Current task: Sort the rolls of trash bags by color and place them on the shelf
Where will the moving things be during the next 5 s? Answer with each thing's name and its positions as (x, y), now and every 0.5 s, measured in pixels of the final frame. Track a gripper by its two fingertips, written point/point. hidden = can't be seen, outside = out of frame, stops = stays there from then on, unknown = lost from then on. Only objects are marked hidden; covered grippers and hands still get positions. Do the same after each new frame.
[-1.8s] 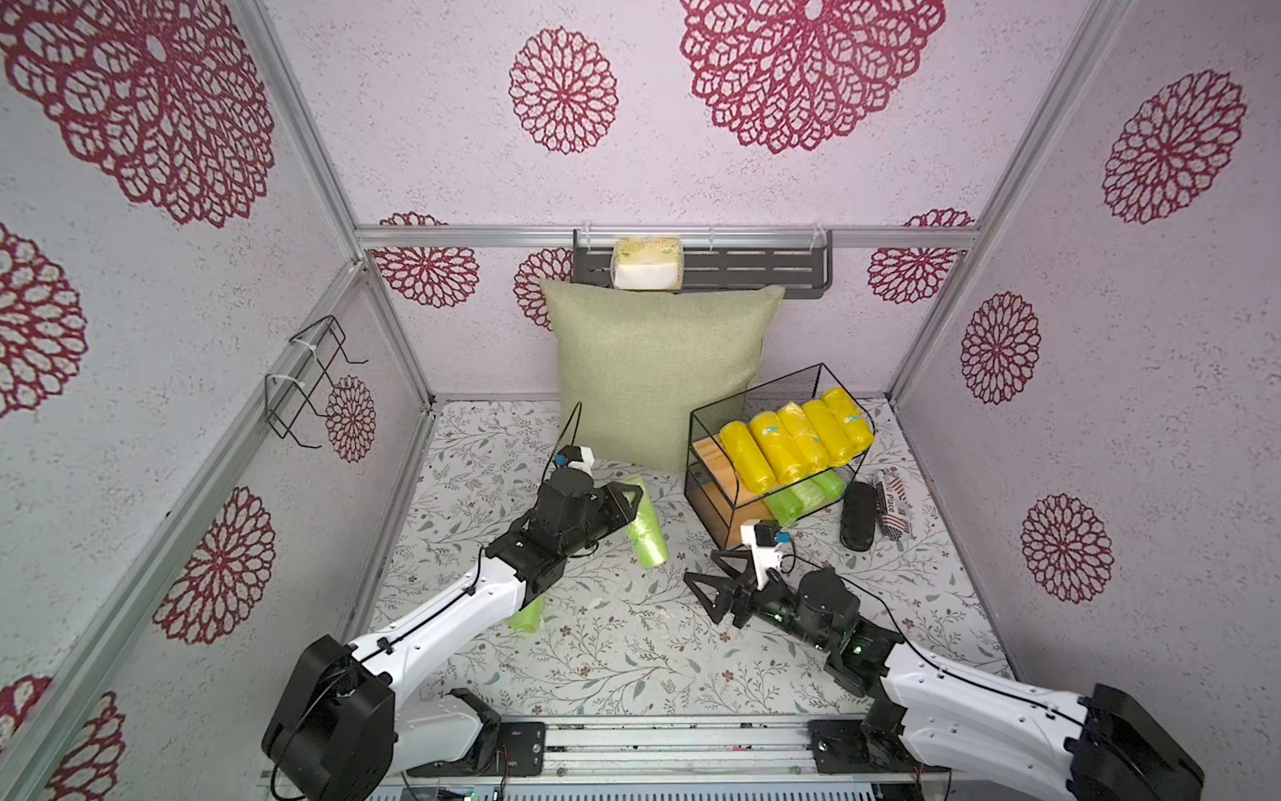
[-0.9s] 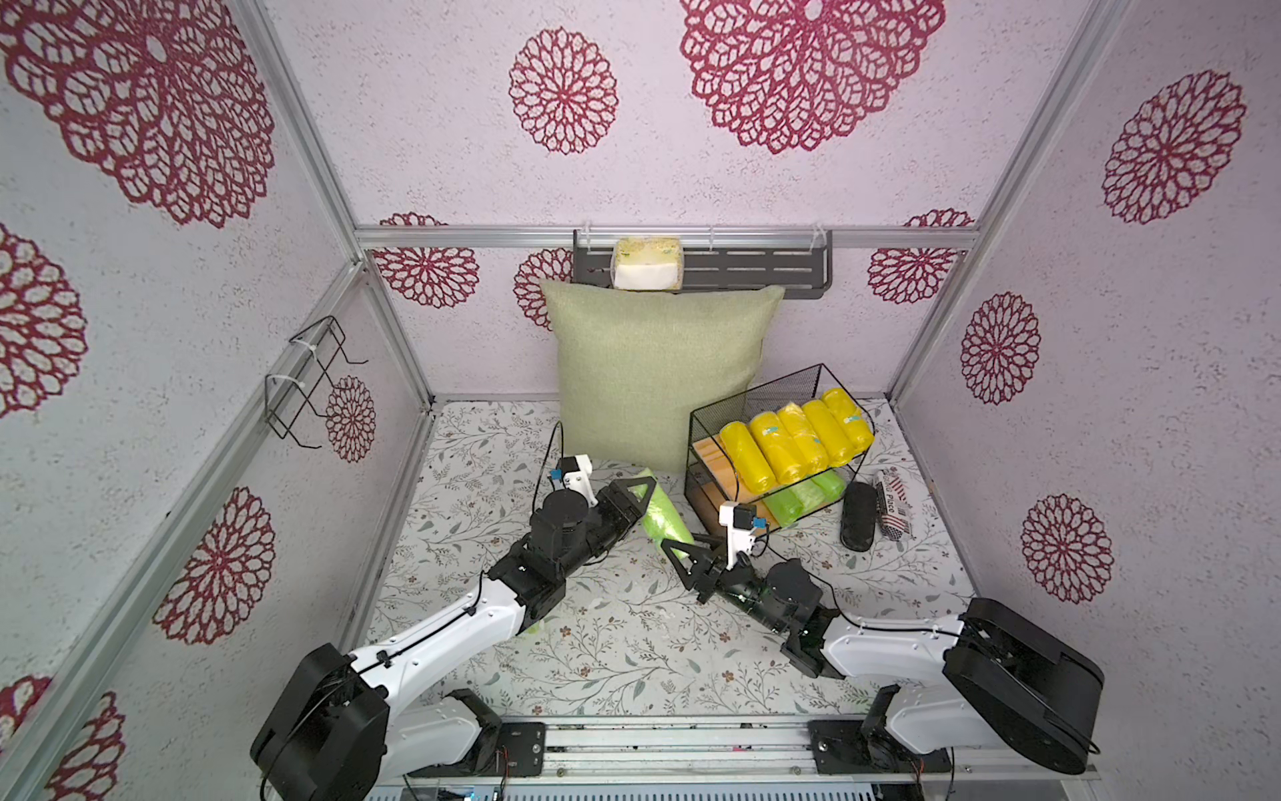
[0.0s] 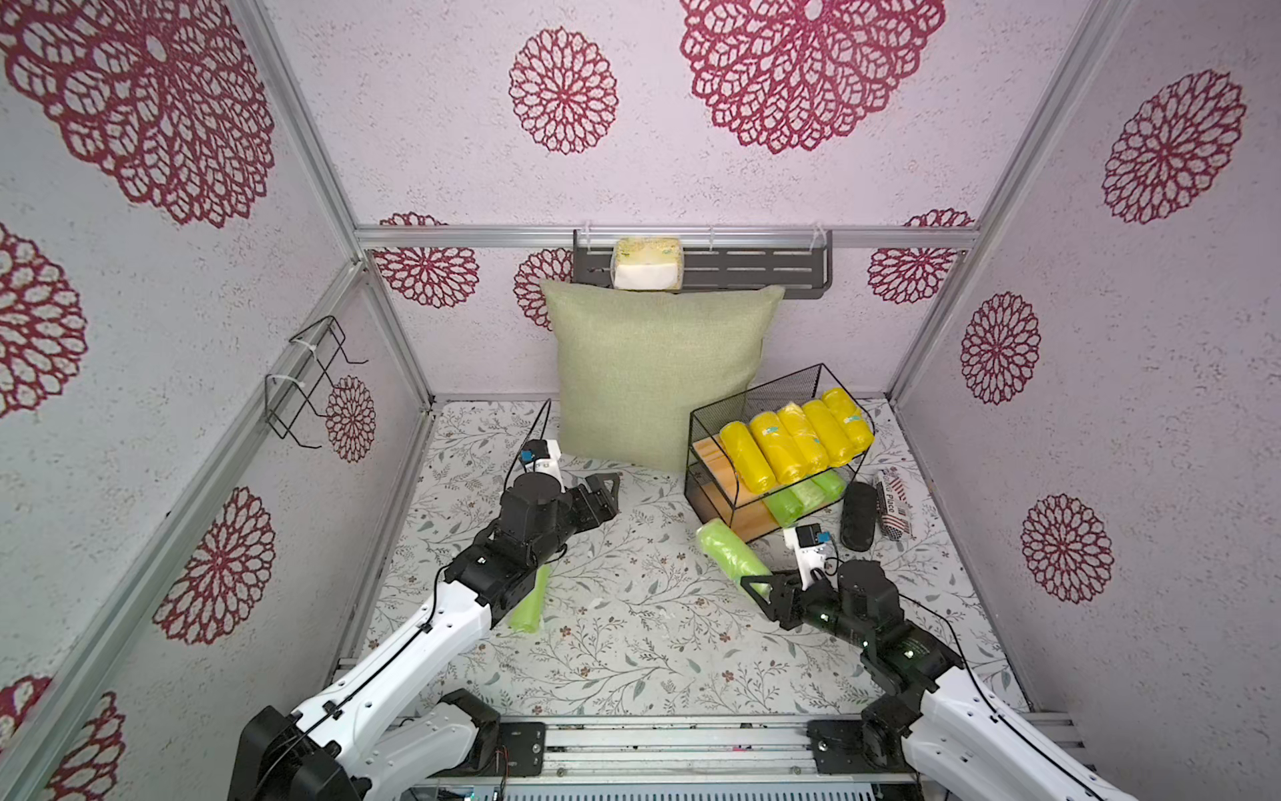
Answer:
green trash bag roll: (737, 563) (764, 546) (770, 529) (761, 519) (756, 518) (753, 515) (751, 511) (748, 502) stops
robot's left gripper: (580, 492)/(618, 478) (590, 500)/(629, 488) (593, 501)/(631, 489) (594, 502)/(632, 490) (595, 505)/(632, 493) (593, 509)/(632, 497) (589, 519)/(629, 507) (581, 521)/(620, 509) (536, 535)/(581, 521) (513, 577)/(557, 563) (525, 577)/(554, 569)
robot's right gripper: (742, 581)/(755, 577) (775, 577)/(791, 578) (769, 541)/(784, 541) (760, 532)/(773, 533) (759, 525)/(776, 528) (768, 536)/(789, 539) (758, 558)/(772, 561) (751, 526)/(762, 529) (761, 524)/(776, 529) (770, 531)/(792, 534) (763, 549)/(785, 550)

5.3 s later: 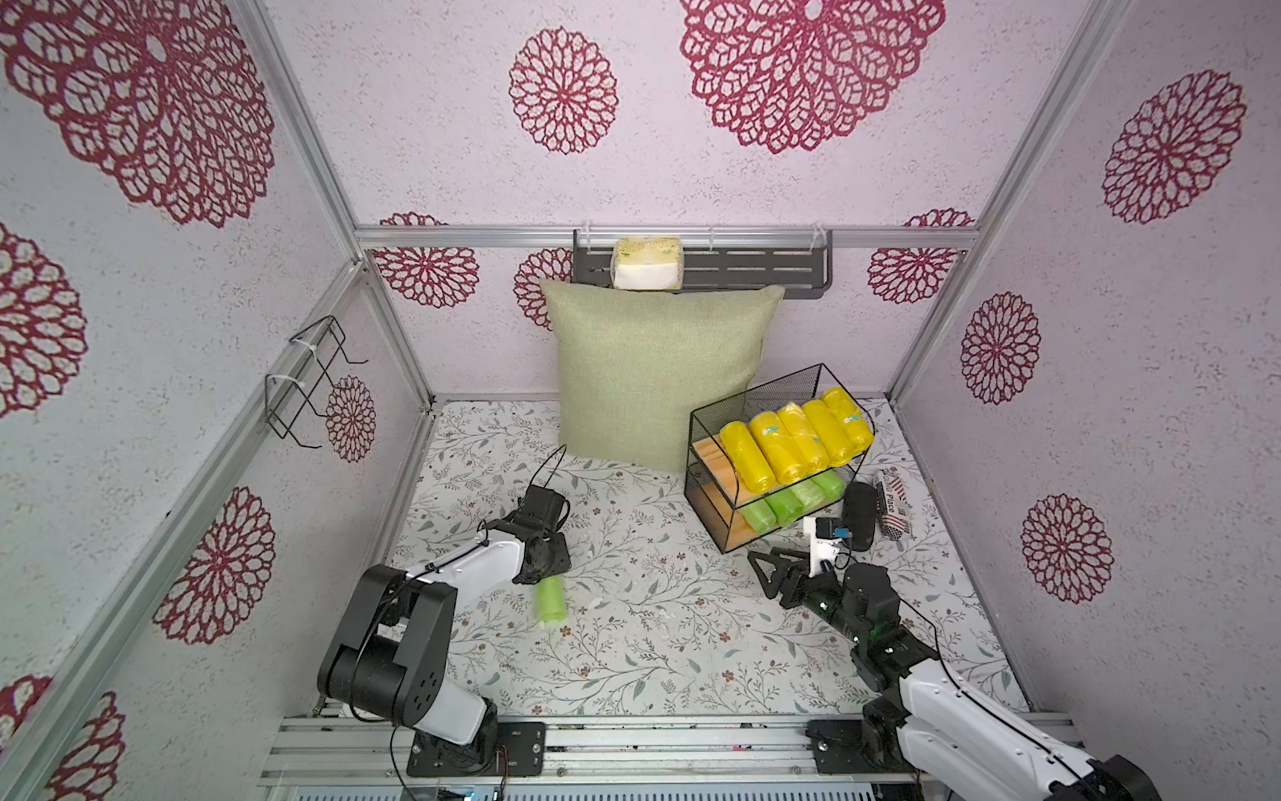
green trash bag roll: (548, 587) (586, 558) (624, 530) (639, 521) (663, 542) (718, 571) (746, 570) (755, 554) (746, 538) (737, 529) (737, 529)
robot's left gripper: (538, 567)/(559, 561) (585, 514)/(601, 505) (622, 503)/(633, 491) (626, 498)/(636, 485) (597, 499)/(622, 477) (552, 494)/(588, 474) (563, 502)/(600, 483) (570, 505)/(606, 487) (580, 507)/(617, 489) stops
robot's right gripper: (748, 555)/(770, 551) (700, 557)/(719, 542) (644, 563)/(666, 543) (633, 542)/(645, 533) (656, 557)/(665, 551) (727, 580)/(738, 576) (761, 587)/(775, 587) (753, 564)/(766, 564) (743, 548)/(757, 548) (737, 534)/(756, 536) (756, 550)/(777, 551)

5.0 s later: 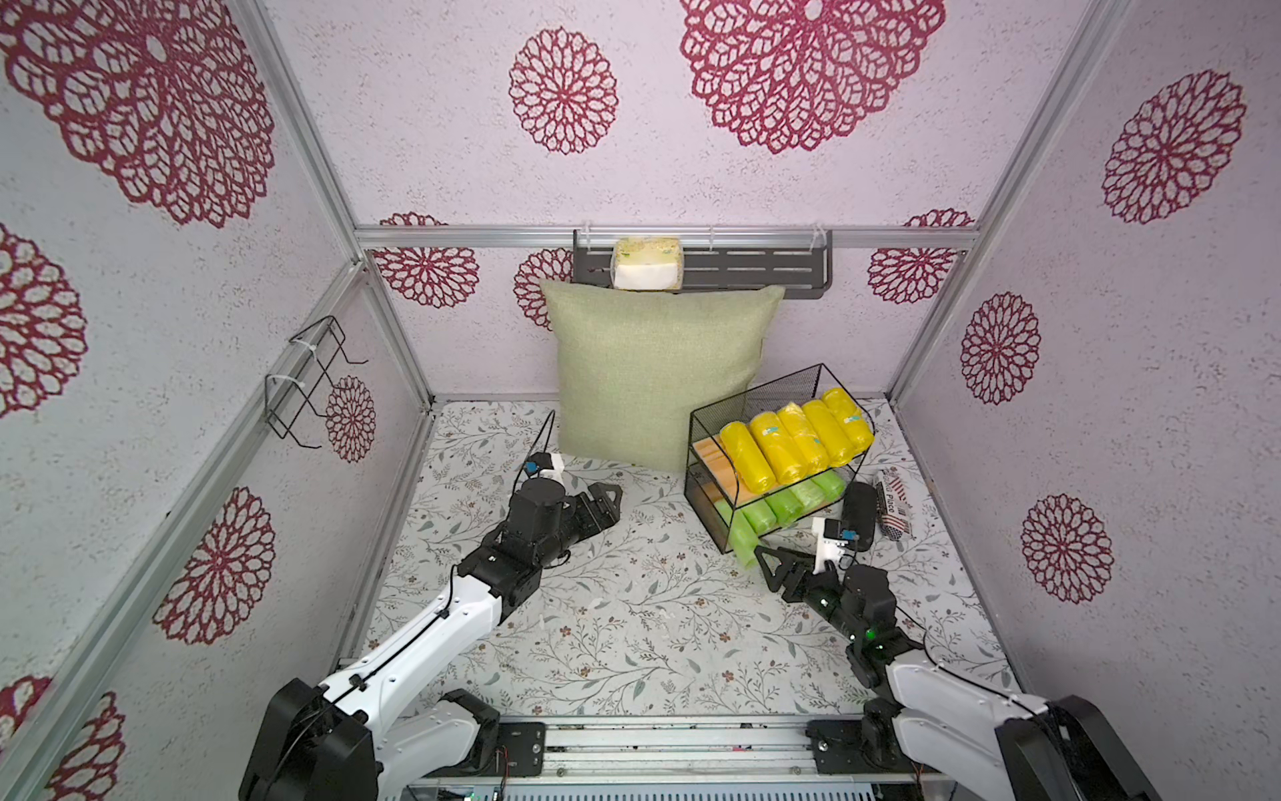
robot's left gripper: (584, 507)/(620, 490) (595, 504)/(629, 487) (630, 510)/(665, 502) (645, 524)/(680, 519) (606, 504)/(648, 499) (483, 485)/(536, 465) (447, 499)/(501, 485) (439, 501)/(489, 488) (446, 495)/(496, 484) stops
robot's right gripper: (756, 550)/(777, 551) (746, 570)/(757, 571) (738, 540)/(747, 542) (733, 525)/(743, 529) (764, 518)/(786, 521) (812, 496)/(867, 499) (848, 542)/(904, 558) (857, 515)/(911, 531) (836, 515)/(888, 524) (822, 499)/(874, 504) (820, 500)/(873, 505)

